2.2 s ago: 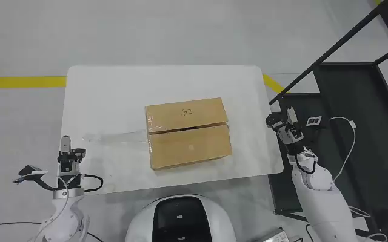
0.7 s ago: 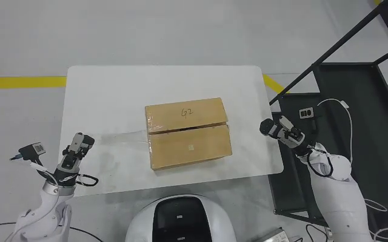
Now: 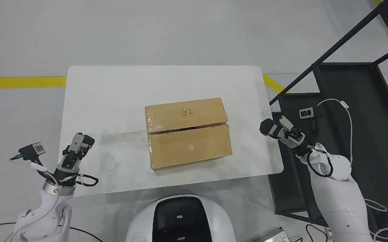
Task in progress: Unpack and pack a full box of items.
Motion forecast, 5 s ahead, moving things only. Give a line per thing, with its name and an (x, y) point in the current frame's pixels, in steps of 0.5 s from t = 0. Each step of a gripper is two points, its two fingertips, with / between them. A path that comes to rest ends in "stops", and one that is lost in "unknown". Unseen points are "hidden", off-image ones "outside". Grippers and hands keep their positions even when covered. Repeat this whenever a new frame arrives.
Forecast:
robot's right gripper: (283, 118)/(260, 122) (259, 131)/(245, 129) (241, 133)/(235, 128) (237, 134)/(232, 127) (228, 130)/(230, 122) (221, 140)/(223, 130) (227, 148)/(221, 135) (227, 173)/(218, 154) (227, 191)/(222, 171) (220, 182)/(223, 166) (214, 170)/(221, 154)

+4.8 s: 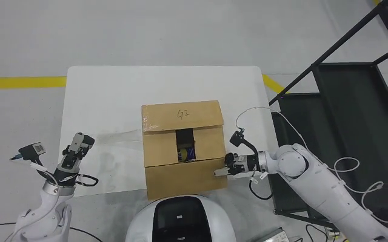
robot's left gripper: (88, 133)/(80, 136) (88, 133)/(80, 136) (88, 133)/(80, 136) (88, 133)/(80, 136) (88, 133)/(80, 136) (88, 133)/(80, 136) (105, 134)/(103, 140) (132, 142)/(126, 138) (130, 146)/(124, 138) (138, 141)/(132, 134) (147, 136)/(144, 125)
robot's right gripper: (215, 175)/(222, 159) (219, 176)/(221, 159) (224, 174)/(221, 155) (217, 182)/(216, 162) (201, 188)/(205, 174) (195, 183)/(200, 166) (227, 176)/(213, 161) (239, 163)/(219, 154) stops

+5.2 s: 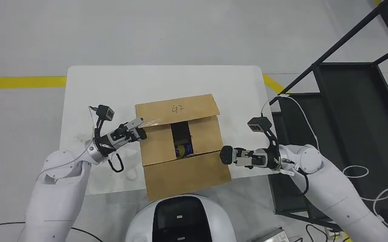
robot's left gripper: (147, 130)/(141, 120) (142, 102)/(130, 89) (146, 95)/(136, 81) (146, 94)/(136, 80) (144, 77)/(144, 61) (139, 90)/(155, 78) (131, 75)/(138, 60) (122, 94)/(111, 81) (125, 106)/(113, 96) (126, 107)/(114, 96) (131, 113)/(123, 105)
robot's right gripper: (239, 163)/(219, 154) (239, 163)/(219, 154) (239, 163)/(219, 154) (239, 163)/(219, 154) (239, 163)/(219, 154) (239, 163)/(219, 154) (239, 163)/(219, 154) (219, 170)/(201, 155) (205, 172)/(190, 157) (194, 144)/(188, 138) (175, 138)/(183, 134)

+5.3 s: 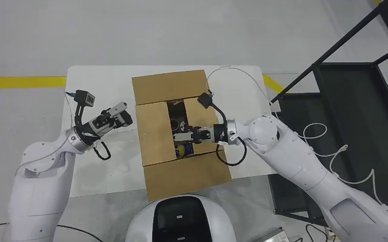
robot's left gripper: (132, 114)/(124, 105) (129, 111)/(120, 102) (120, 108)/(108, 98) (120, 108)/(108, 98) (121, 109)/(108, 98) (123, 109)/(111, 98) (122, 108)/(112, 96) (112, 103)/(96, 92) (112, 100)/(91, 91) (118, 100)/(107, 88) (110, 111)/(106, 96)
robot's right gripper: (175, 138)/(183, 134) (168, 143)/(177, 139) (156, 141)/(169, 137) (156, 141)/(169, 137) (158, 139)/(171, 136) (162, 149)/(178, 148) (159, 151)/(170, 150) (153, 158)/(153, 152) (130, 172)/(135, 161) (128, 174)/(133, 164) (169, 139)/(162, 134)

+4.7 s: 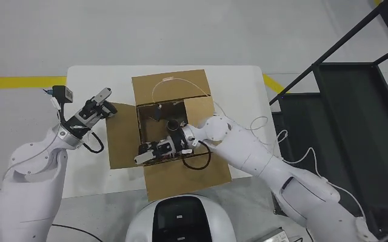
robot's left gripper: (115, 103)/(108, 90) (111, 115)/(112, 100) (117, 119)/(124, 103) (127, 116)/(134, 101) (119, 105)/(122, 95) (157, 106)/(166, 97) (166, 104)/(175, 90) (172, 104)/(182, 89) (181, 109)/(194, 94) (188, 107)/(196, 90) (204, 103)/(209, 83)
robot's right gripper: (137, 162)/(139, 155) (183, 136)/(174, 130) (200, 136)/(188, 129) (199, 137)/(188, 130) (195, 136)/(189, 129) (212, 131)/(209, 127) (214, 132)/(210, 128) (209, 137)/(206, 132) (216, 143)/(211, 138) (215, 149)/(211, 144) (205, 167)/(203, 158)

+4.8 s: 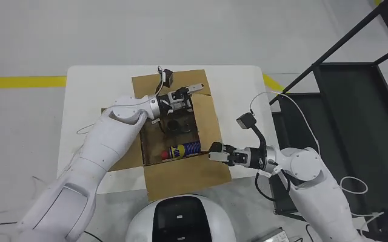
robot's left gripper: (197, 103)/(202, 85) (214, 105)/(220, 84) (211, 106)/(216, 89) (183, 105)/(181, 94) (143, 105)/(130, 98) (119, 110)/(96, 106) (96, 112)/(63, 114) stops
robot's right gripper: (211, 157)/(208, 150) (201, 163)/(201, 155) (234, 128)/(229, 130) (241, 118)/(238, 126) (231, 118)/(232, 128) (222, 119)/(226, 126) (201, 134)/(213, 117) (191, 136)/(209, 115) (170, 141)/(190, 113) (165, 140)/(186, 113) (163, 140)/(182, 113)

